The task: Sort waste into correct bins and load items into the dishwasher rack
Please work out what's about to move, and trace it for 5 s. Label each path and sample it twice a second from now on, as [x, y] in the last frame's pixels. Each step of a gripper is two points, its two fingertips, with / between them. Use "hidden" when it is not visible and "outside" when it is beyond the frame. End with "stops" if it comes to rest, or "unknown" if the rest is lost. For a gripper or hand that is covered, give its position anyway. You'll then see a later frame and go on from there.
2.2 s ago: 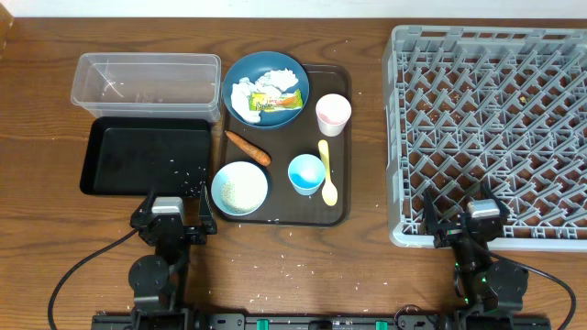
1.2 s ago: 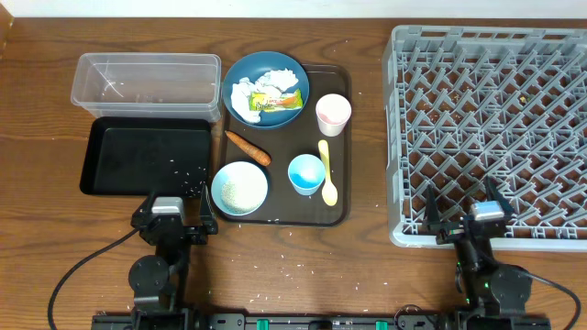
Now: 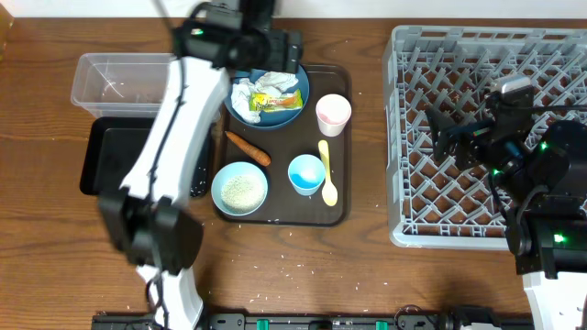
yellow-green snack wrapper: [276, 101] [276, 101] [276, 101] [275, 95] [223, 72] [182, 82] [182, 99] [189, 107] stops
crumpled white napkin: [260, 93] [261, 93] [262, 93] hidden hidden hidden hidden [155, 91] stops
robot's left gripper: [260, 46]/[301, 51] [243, 84]/[274, 70] [248, 99]/[270, 86] [262, 91]/[263, 91] [196, 35]/[197, 35] [160, 76]/[161, 76] [145, 77]/[172, 76] [198, 52]/[230, 54] [307, 96]/[332, 104] [318, 109]/[328, 111] [319, 111]/[320, 111]
robot's right gripper: [427, 110]/[480, 93] [421, 127]/[471, 112] [419, 129]/[468, 115] [419, 129]/[467, 115] [419, 129]/[467, 115] [419, 129]/[467, 115] [419, 129]/[467, 115] [419, 129]/[467, 115] [417, 137]/[465, 124] stops

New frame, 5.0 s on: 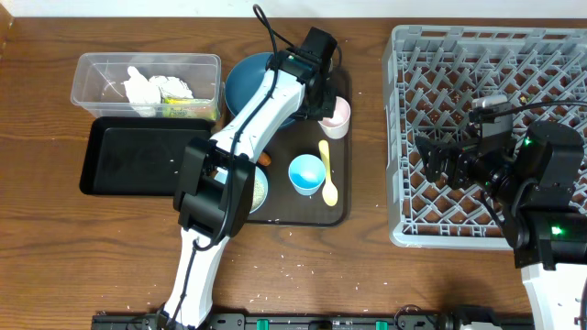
pink cup: [334, 117] [326, 87] [323, 76] [336, 86] [360, 89] [385, 79] [406, 91] [448, 136] [445, 184] [426, 194] [426, 195]
robot's left gripper: [319, 111]/[320, 111] [306, 84]/[307, 83] [308, 82]/[309, 82] [323, 98]/[324, 98] [328, 105]/[331, 102] [318, 104]/[321, 101] [284, 106]/[289, 105] [259, 106]/[266, 105] [250, 105]/[258, 105] stops
robot's right gripper: [417, 139]/[464, 127] [411, 100]/[446, 84] [350, 122]/[366, 80] [334, 123]/[344, 80] [341, 108]/[346, 87] [376, 92]/[382, 75] [391, 102]/[403, 101] [453, 144]/[478, 149] [430, 183]/[453, 186] [413, 198]/[435, 199] [406, 191]/[442, 192]

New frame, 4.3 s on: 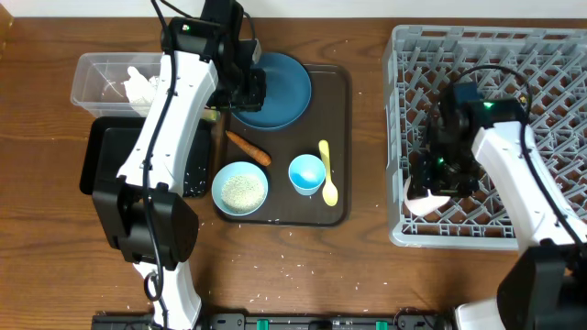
light blue cup: [306, 174] [306, 174] [306, 174] [306, 173] [304, 171] [312, 168] [297, 126] [288, 96] [292, 96] [292, 96] [305, 105]
robot's left gripper: [249, 107]/[258, 107] [249, 107]/[259, 107] [248, 108]/[260, 108] [278, 142]/[291, 143] [286, 167]/[288, 167] [296, 170]/[297, 170] [279, 128]/[280, 128] [278, 101]/[278, 101] [282, 101]/[282, 101] [282, 101]/[282, 101] [296, 109]/[296, 108]
robot's right gripper: [413, 196]/[436, 197] [408, 198]/[442, 198] [408, 153]/[446, 154] [411, 122]/[454, 123] [410, 124]/[452, 125] [410, 123]/[451, 123] [375, 88]/[407, 82] [352, 100]/[351, 63] [338, 113]/[332, 71] [338, 113]/[332, 71] [327, 120]/[318, 72]

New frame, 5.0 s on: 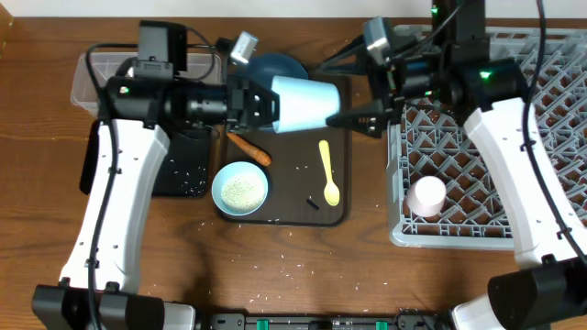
light blue cup: [305, 105] [308, 103] [311, 101] [327, 95] [407, 106] [504, 162] [505, 173] [486, 177] [477, 175] stops
robot's left gripper: [296, 109]/[296, 108] [300, 111]/[301, 111] [300, 110]/[301, 110] [298, 109]/[302, 107] [279, 107]/[287, 105] [253, 111]/[263, 109] [244, 111]/[255, 109] stops
robot's right gripper: [327, 120]/[318, 72] [316, 127]/[305, 82] [310, 124]/[301, 93] [320, 109]/[319, 84] [405, 108]/[429, 109] [493, 157]/[527, 166] [490, 166]/[520, 177] [474, 171]/[501, 182] [464, 170]/[490, 184] [458, 176]/[496, 196] [471, 155]/[513, 174]

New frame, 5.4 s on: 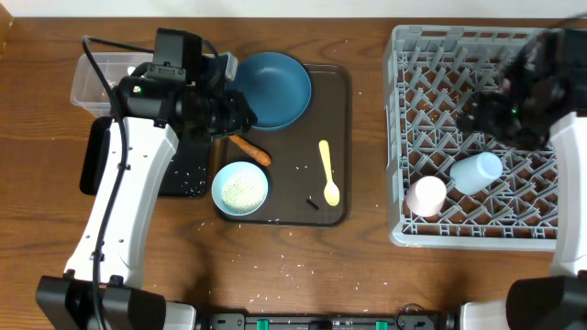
dark blue plate: [268, 91] [268, 91] [268, 91] [268, 91] [268, 91] [268, 91] [272, 97] [289, 96] [391, 55] hidden [573, 69]
robot's left gripper: [243, 122]/[254, 120] [208, 136]/[220, 133] [157, 135]/[169, 129] [143, 139]/[157, 132] [170, 151]/[185, 145] [170, 152]/[185, 146] [170, 153]/[185, 147] [169, 153]/[187, 145] [167, 152]/[188, 143] [166, 145]/[187, 136] [166, 138]/[186, 129]
robot's right gripper: [453, 120]/[493, 131] [345, 104]/[378, 100] [269, 135]/[296, 127] [255, 154]/[281, 146] [257, 140]/[282, 132] [301, 92]/[323, 93] [304, 100]/[311, 102] [327, 99]/[327, 99] [440, 45]/[440, 45] outside outside

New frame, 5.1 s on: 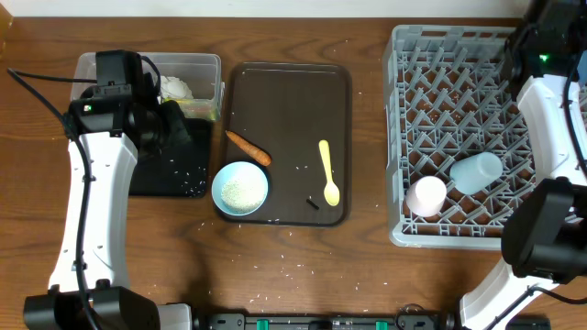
dark blue plate: [573, 69] [548, 79] [542, 78] [534, 66] [530, 67] [526, 72] hidden hidden hidden hidden hidden
light blue bowl of rice: [239, 189] [239, 189] [239, 189] [239, 189] [239, 189] [239, 189] [239, 189] [232, 182] [218, 172] [205, 161] [174, 150]
robot's left gripper: [166, 138]/[186, 129] [165, 133]/[186, 124] [165, 133]/[186, 124] [165, 133]/[186, 124] [165, 133]/[186, 124] [186, 144]/[207, 137] [254, 173]/[275, 173] [265, 190]/[278, 191] [269, 190]/[270, 190] [224, 151]/[225, 150] [175, 138]/[176, 137]
robot's right gripper: outside outside [551, 53]/outside [550, 42]/outside [503, 29]/[561, 12] [410, 52]/[452, 32] [406, 70]/[444, 55] [408, 76]/[447, 62] [410, 78]/[450, 65] [411, 80]/[451, 68] [411, 82]/[451, 70]

